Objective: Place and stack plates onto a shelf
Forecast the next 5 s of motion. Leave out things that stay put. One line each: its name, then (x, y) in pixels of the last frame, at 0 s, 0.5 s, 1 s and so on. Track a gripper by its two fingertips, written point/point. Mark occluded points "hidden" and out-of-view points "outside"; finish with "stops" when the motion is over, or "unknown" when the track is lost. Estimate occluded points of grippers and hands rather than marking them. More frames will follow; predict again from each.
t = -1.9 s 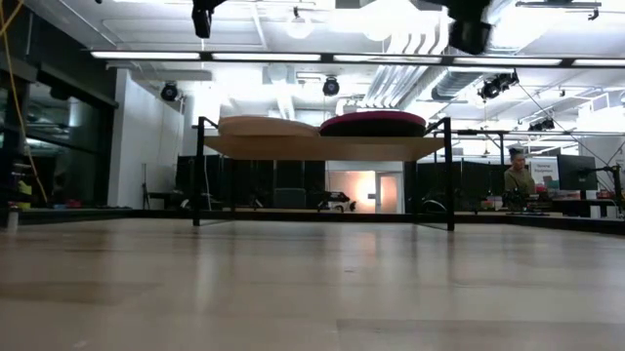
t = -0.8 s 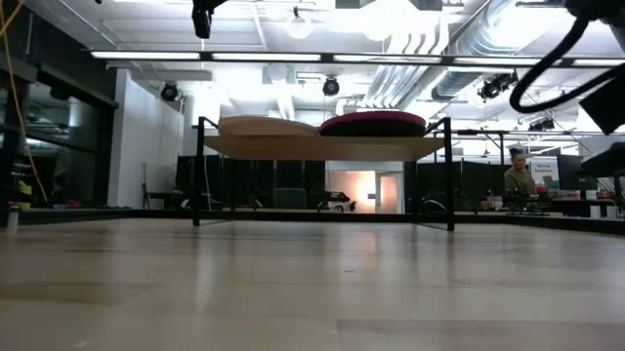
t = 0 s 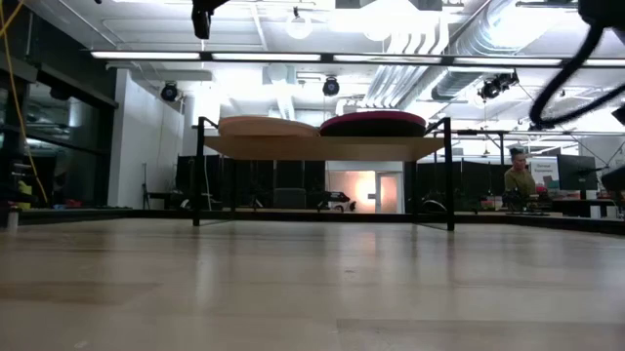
dark plate: hidden hidden (359, 34) (367, 82) (373, 105) (373, 110) (373, 115) stops
robot's right gripper: outside (560, 65)/(559, 65) (378, 62)/(378, 62) (405, 94)/(405, 94) (410, 112)/(410, 112) (405, 109)/(411, 113) (406, 75)/(417, 85) (422, 47)/(427, 67) outside outside/(405, 2) outside/(405, 2)

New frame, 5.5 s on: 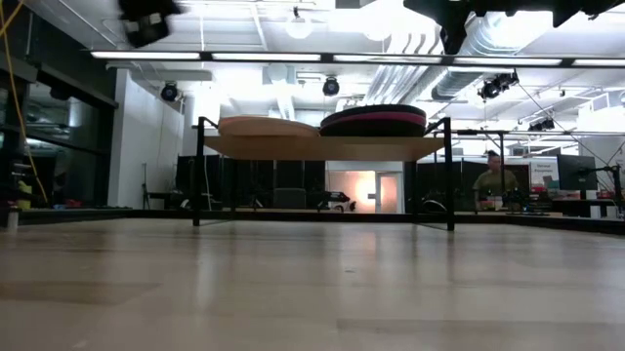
pale green plate: hidden hidden hidden hidden hidden hidden hidden (212, 13) (273, 51) (269, 77) (268, 87)
robot's left gripper: (188, 9)/outside outside outside outside outside outside outside (190, 64)/(190, 63) (237, 59)/(237, 59) (237, 89)/(237, 89) (238, 96)/(238, 96)
robot's right gripper: outside/(405, 2) outside/(405, 9) outside/(405, 12) outside/(406, 16) outside/(406, 17) outside/(406, 17) outside/(406, 18) outside/(407, 19) outside/(406, 20) (410, 1)/(406, 28) (410, 6)/(408, 32)

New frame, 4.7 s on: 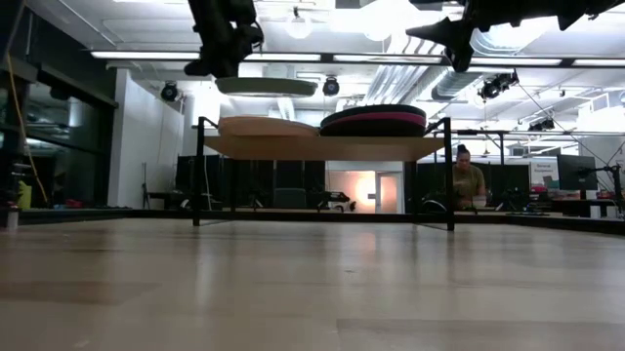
pale green plate: (267, 87) (269, 87) (271, 97) (271, 107) (270, 112) (270, 116) (269, 120) stops
robot's left gripper: (234, 95)/(234, 95) (238, 96)/(238, 96) (237, 100)/(237, 100) (240, 117)/(240, 117) (240, 118)/(240, 118) (239, 119)/(239, 119) (237, 122)/(237, 122) (235, 122)/(235, 122) (238, 127)/(239, 127) (238, 128)/(241, 127) (237, 129)/(245, 127)
robot's right gripper: (410, 4)/(407, 30) (410, 6)/(408, 33) (410, 6)/(408, 33) (410, 7)/(408, 33) (408, 11)/(407, 37) (409, 12)/(407, 37) (409, 15)/(408, 41) (410, 23)/(410, 47) stops

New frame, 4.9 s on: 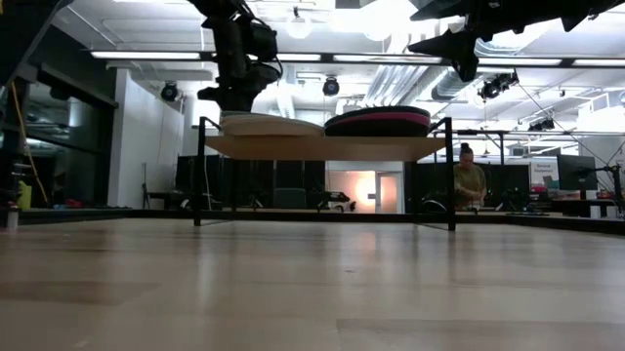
robot's left gripper: (236, 129)/(244, 127) (245, 107)/(253, 105) (261, 121)/(261, 121) (258, 128)/(258, 128) (261, 130)/(261, 130) (269, 134)/(269, 134) (260, 56)/(260, 56) outside outside outside outside
robot's right gripper: (410, 23)/(410, 47) (410, 23)/(410, 47) (409, 25)/(409, 49) (409, 26)/(409, 50) (409, 27)/(410, 50) (409, 27)/(410, 50) (405, 17)/(406, 40) stops

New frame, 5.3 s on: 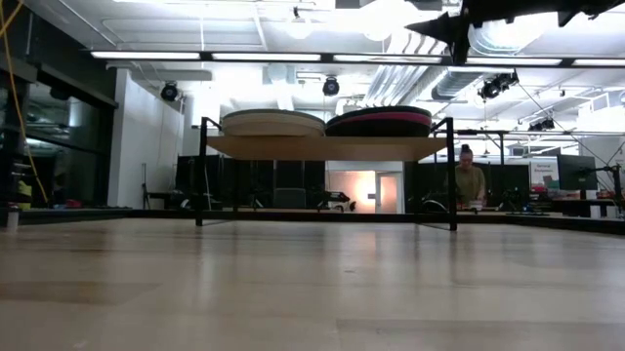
robot's left gripper: outside outside outside outside outside outside outside outside outside outside (142, 60)/(142, 60)
robot's right gripper: (404, 6)/(404, 30) outside outside outside (471, 26)/(471, 26) (488, 62)/(488, 62) (497, 83)/(497, 83) stops

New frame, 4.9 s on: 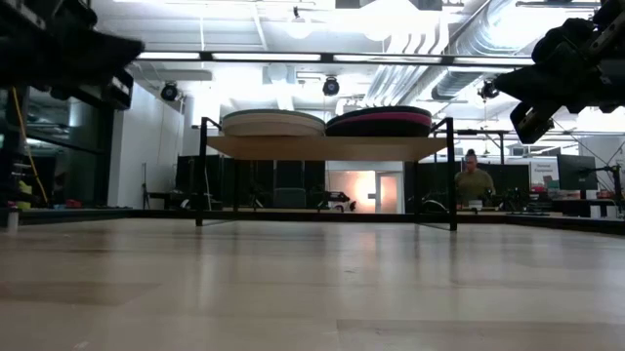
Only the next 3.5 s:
robot's left gripper: (142, 41)/(142, 41) (142, 73)/(142, 73) stops

